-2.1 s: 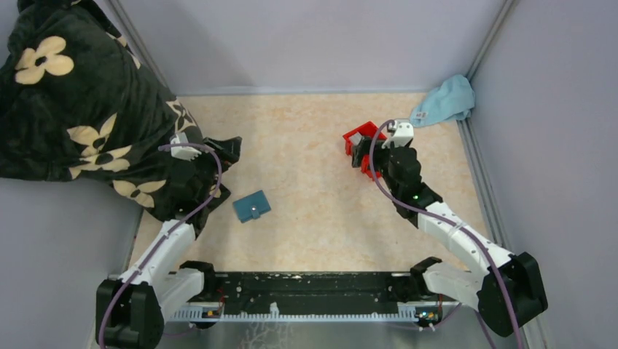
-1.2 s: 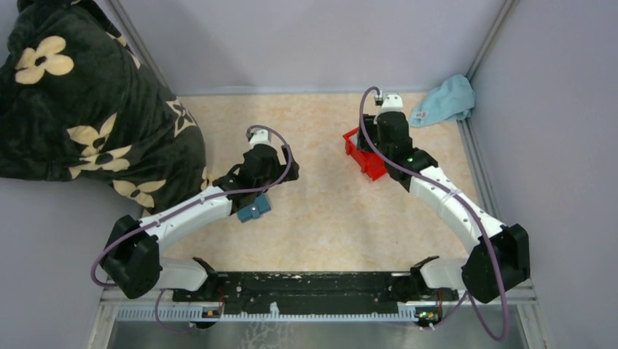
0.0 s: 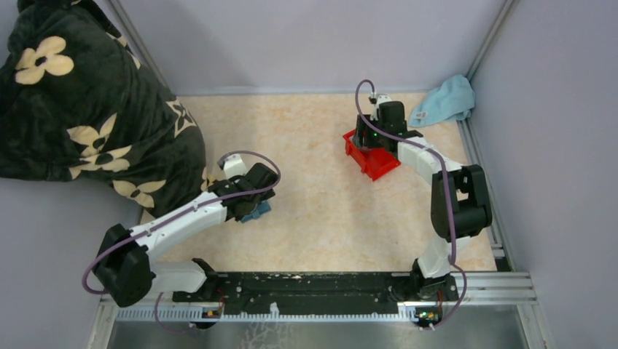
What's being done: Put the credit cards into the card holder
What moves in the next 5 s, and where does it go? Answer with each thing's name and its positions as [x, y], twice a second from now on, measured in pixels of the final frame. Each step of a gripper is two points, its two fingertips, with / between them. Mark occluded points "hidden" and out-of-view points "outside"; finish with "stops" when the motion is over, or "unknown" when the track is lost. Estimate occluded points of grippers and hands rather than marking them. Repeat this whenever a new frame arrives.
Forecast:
blue card holder: [252, 206] [252, 206] [255, 204] [260, 201] [265, 198] [273, 194] [278, 191] stops
robot's left gripper: [240, 202]/[263, 189] [227, 219]/[240, 206] [227, 226]/[230, 222] [231, 221]/[234, 217] [245, 210]/[248, 206] [260, 207]/[261, 205] [272, 207]/[273, 206] [276, 207]/[277, 206] [268, 199]/[271, 197] [262, 201]/[266, 198] [262, 201]/[266, 198]

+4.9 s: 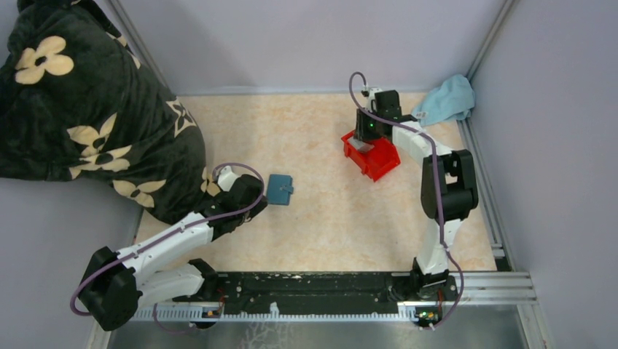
black credit card: hidden hidden hidden hidden hidden [324, 188] [320, 193] [316, 193] [312, 190] [307, 187] [309, 185]
robot's left gripper: [262, 201]/[266, 198] [263, 198]/[267, 195] [273, 166]/[284, 159] [293, 169]/[308, 156] [310, 190]/[323, 172] [314, 197]/[324, 177] [317, 196]/[320, 187] [319, 190]/[319, 190] [310, 182]/[310, 182] [304, 185]/[304, 185] [310, 182]/[310, 182]
robot's right gripper: [354, 137]/[360, 136] [363, 130]/[364, 130] [372, 125]/[373, 125] [350, 166]/[351, 166] [335, 180]/[335, 180] [322, 191]/[322, 191] [316, 195]/[316, 195] [314, 200]/[315, 200] [312, 211]/[326, 198] [327, 174]/[343, 171] [319, 183]/[330, 182]

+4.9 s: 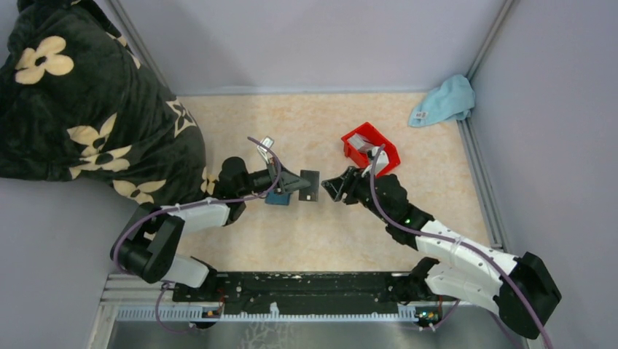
black credit card: [309, 185] [309, 185] [309, 186] [307, 185] [295, 174] [277, 175] [282, 184] [287, 189] [293, 188] stops
robot's left gripper: [310, 182]/[310, 182] [311, 183]/[311, 183] [312, 183]/[312, 183] [306, 180]/[306, 178] [271, 175]/[278, 169] [253, 190]/[258, 186] [255, 193]/[259, 191] [257, 196]/[261, 193] [258, 196]/[262, 193] stops
robot's right gripper: [323, 181]/[335, 180] [313, 186]/[320, 185] [312, 188]/[314, 188] [309, 187]/[310, 187] [292, 169]/[292, 169] [278, 181]/[279, 181] [283, 186]/[283, 186] [286, 186]/[287, 186] [295, 188]/[296, 188] stops

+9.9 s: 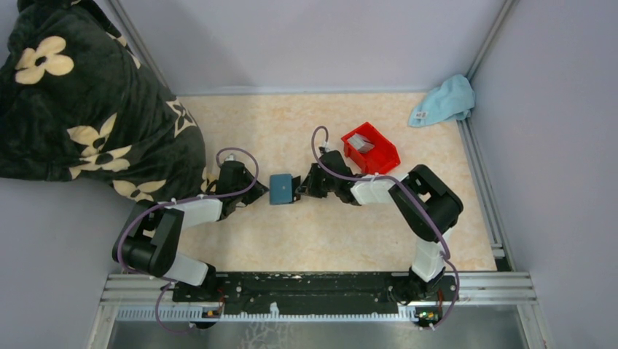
blue card holder: [282, 189] [282, 189] [282, 189] [282, 189] [282, 189] [282, 189] [284, 189] [286, 188] [291, 187] [298, 183] [304, 182]
black credit card: [295, 188] [296, 189] [296, 188] [295, 188] [295, 189] [296, 190] [296, 190] [296, 189] [299, 188] [305, 184] [310, 185]
robot's left gripper: [265, 191]/[267, 189] [265, 191]/[267, 189] [265, 191]/[267, 189] [265, 191]/[267, 189] [266, 191]/[267, 190] [266, 191]/[268, 189] [267, 190]/[269, 189] [271, 191]/[272, 190] [277, 192]/[278, 192] [288, 190]/[289, 190] [292, 190]/[293, 190]

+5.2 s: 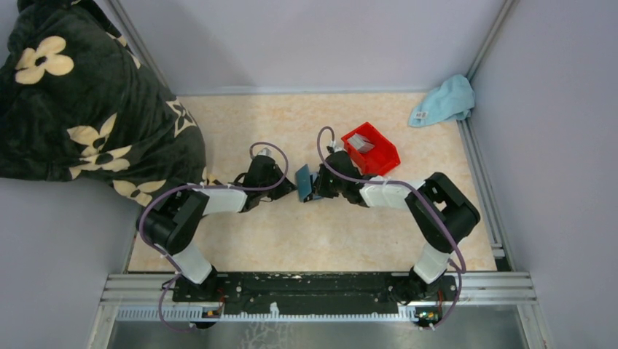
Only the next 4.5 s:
blue card holder: [308, 184] [308, 185] [307, 187] [300, 190] [289, 194] [287, 195] [288, 197] [296, 195] [300, 192] [301, 191]
black credit card: [312, 189] [304, 183] [298, 184] hidden hidden hidden hidden [302, 196] [306, 191] [306, 188]
robot's left gripper: [294, 190]/[295, 189] [294, 191]/[295, 191] [296, 193]/[297, 193] [292, 198]/[293, 197] [270, 214]/[272, 212] [279, 203]/[282, 202] [282, 205]/[285, 204] [284, 203]/[286, 202] stops
robot's right gripper: [310, 190]/[310, 190] [305, 181]/[305, 181] [300, 188]/[300, 188] [296, 191]/[297, 191] [292, 191]/[293, 191] [290, 192]/[290, 192] [292, 191]/[292, 191] [300, 194]/[301, 194] [308, 190]/[308, 190] [307, 189]/[307, 189]

